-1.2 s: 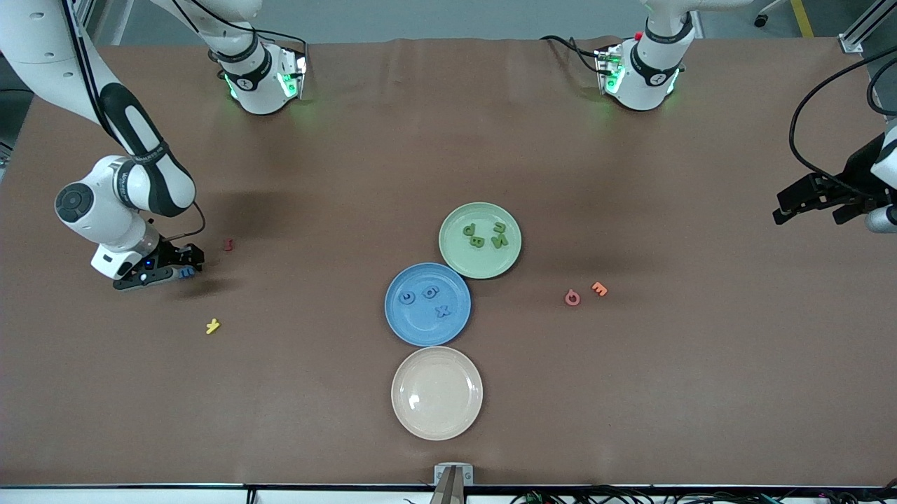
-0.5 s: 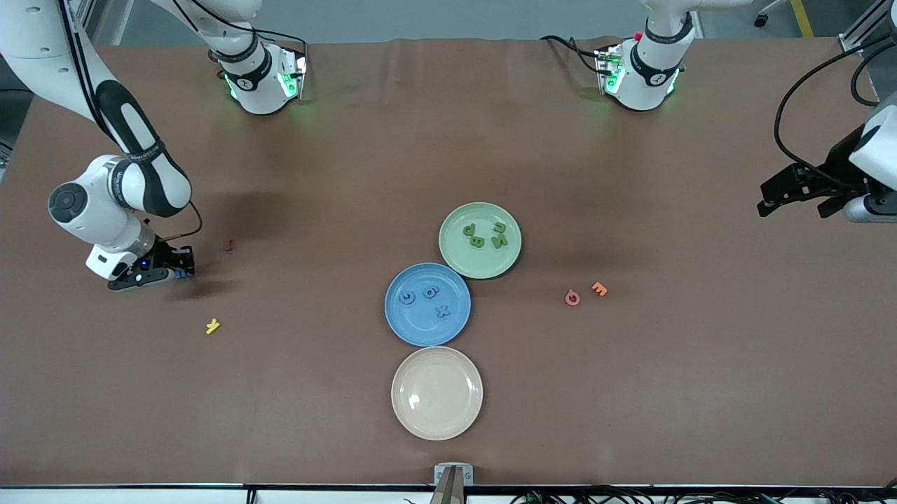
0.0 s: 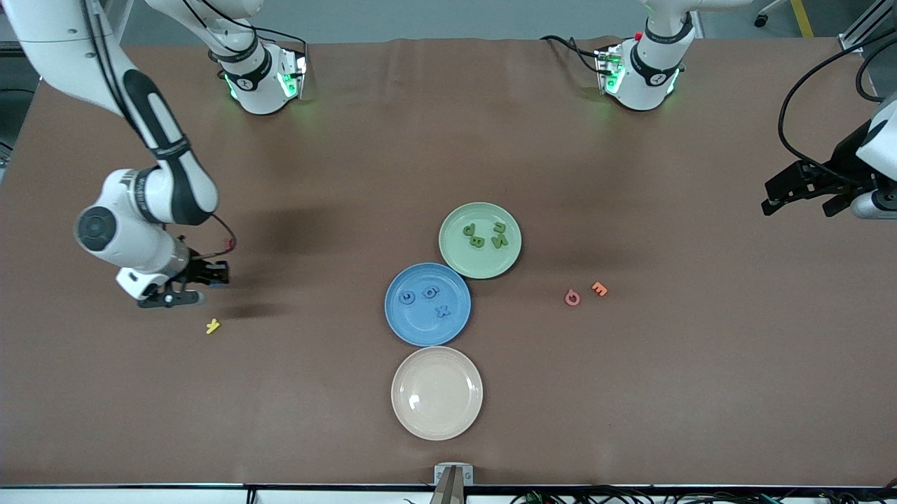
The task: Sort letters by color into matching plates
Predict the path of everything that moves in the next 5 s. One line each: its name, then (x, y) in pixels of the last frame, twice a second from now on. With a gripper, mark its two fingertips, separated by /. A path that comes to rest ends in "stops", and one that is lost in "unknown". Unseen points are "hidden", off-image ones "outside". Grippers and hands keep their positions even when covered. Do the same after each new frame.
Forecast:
blue letter E: (219, 280) (319, 282) (382, 287) (420, 293) (450, 298) stops
robot's left gripper: (766, 211)/(822, 212) (760, 197)/(817, 199) (759, 189)/(816, 192) (760, 190)/(818, 192) (761, 190)/(819, 192) stops
robot's right gripper: (209, 281)/(225, 279) (310, 280)/(326, 285) (407, 276)/(421, 285) (438, 283)/(450, 292) (440, 283)/(454, 294) (425, 283)/(455, 303) (348, 306)/(384, 319) (239, 310)/(282, 315) (151, 278)/(199, 282) (99, 250)/(152, 253) (74, 247)/(124, 251)

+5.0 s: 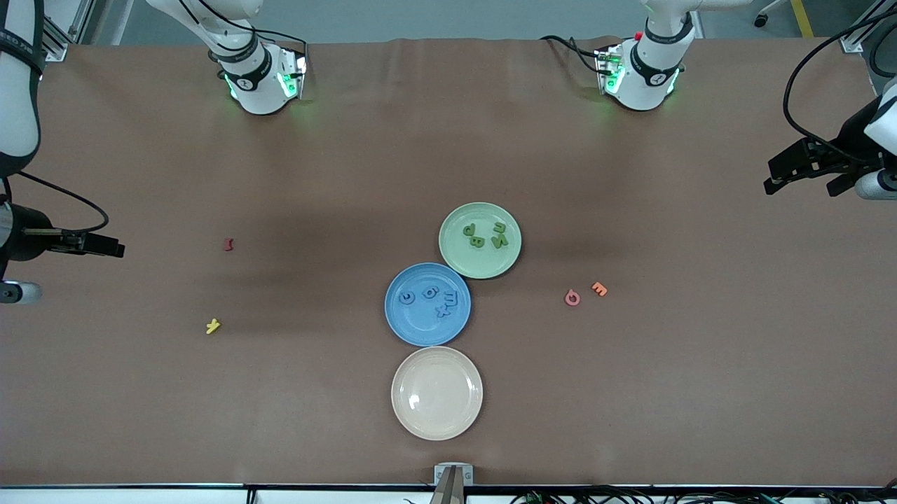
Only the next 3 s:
robot's right gripper: (72, 247)/(122, 252) (77, 252)/(127, 255) (69, 226)/(122, 227) (59, 182)/(114, 182) (41, 156)/(101, 155) stops

